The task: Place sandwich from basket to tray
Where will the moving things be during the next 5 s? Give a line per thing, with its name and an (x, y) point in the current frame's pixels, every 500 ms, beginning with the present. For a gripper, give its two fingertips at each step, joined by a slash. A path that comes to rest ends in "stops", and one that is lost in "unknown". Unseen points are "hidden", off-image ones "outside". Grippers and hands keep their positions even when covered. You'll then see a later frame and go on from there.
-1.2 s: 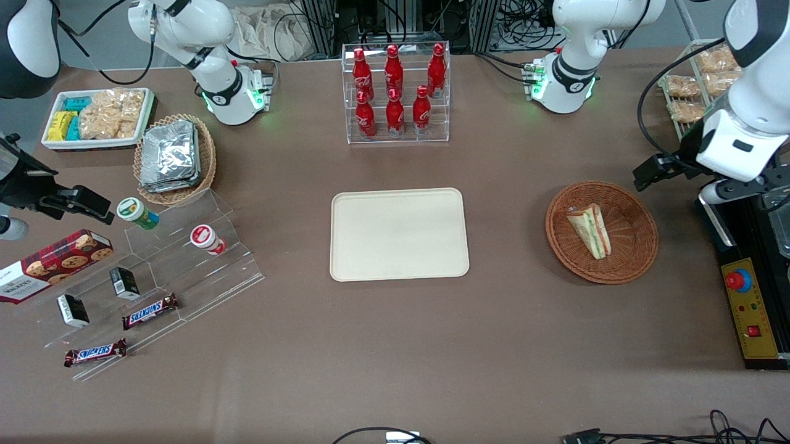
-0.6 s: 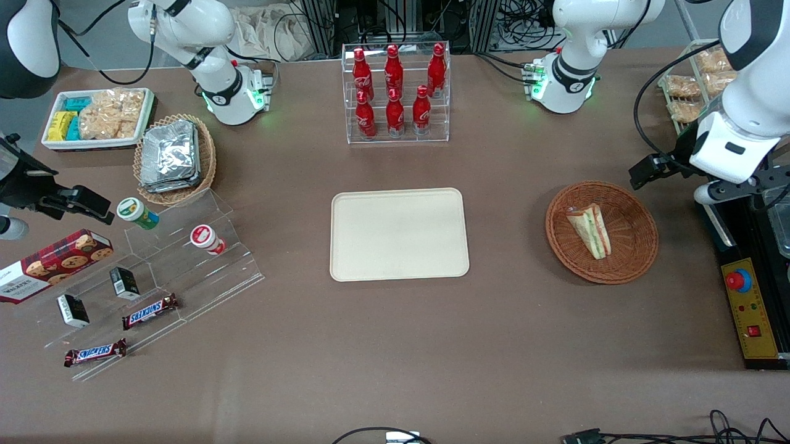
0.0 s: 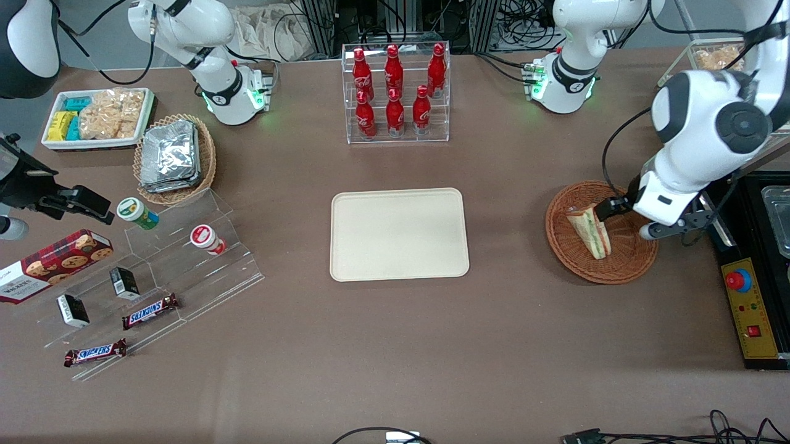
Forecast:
wrapped triangular sandwich: (590, 231) (590, 231) (590, 231) (591, 230) (617, 216) (644, 203) (628, 198) (551, 205) (477, 213) (464, 224) (451, 235)
right gripper: (621, 222)/(643, 222) (610, 226)/(631, 225) (598, 230)/(618, 228) (589, 234)/(607, 230) (615, 220)/(634, 216) (642, 207)/(661, 202) (626, 202)/(645, 198) (546, 212)/(564, 210) (469, 221)/(486, 221) (456, 231)/(473, 231) (444, 241)/(459, 241)

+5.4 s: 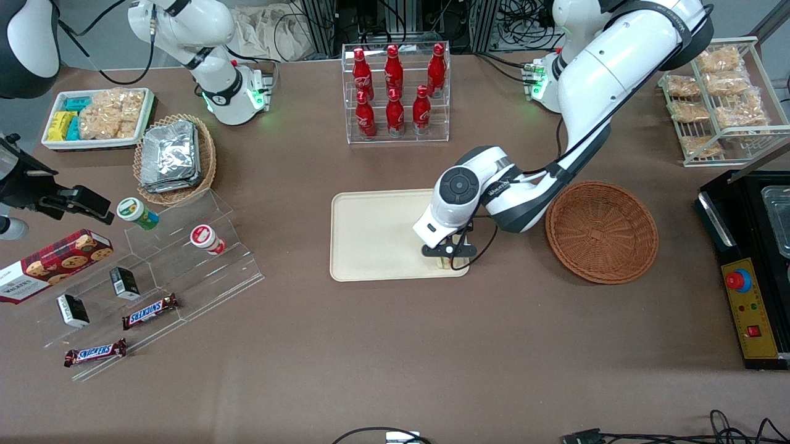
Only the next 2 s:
right gripper: (434, 248)/(449, 248) (431, 248)/(453, 248) (519, 231)/(541, 231) (610, 214)/(632, 214) (699, 197)/(721, 197)

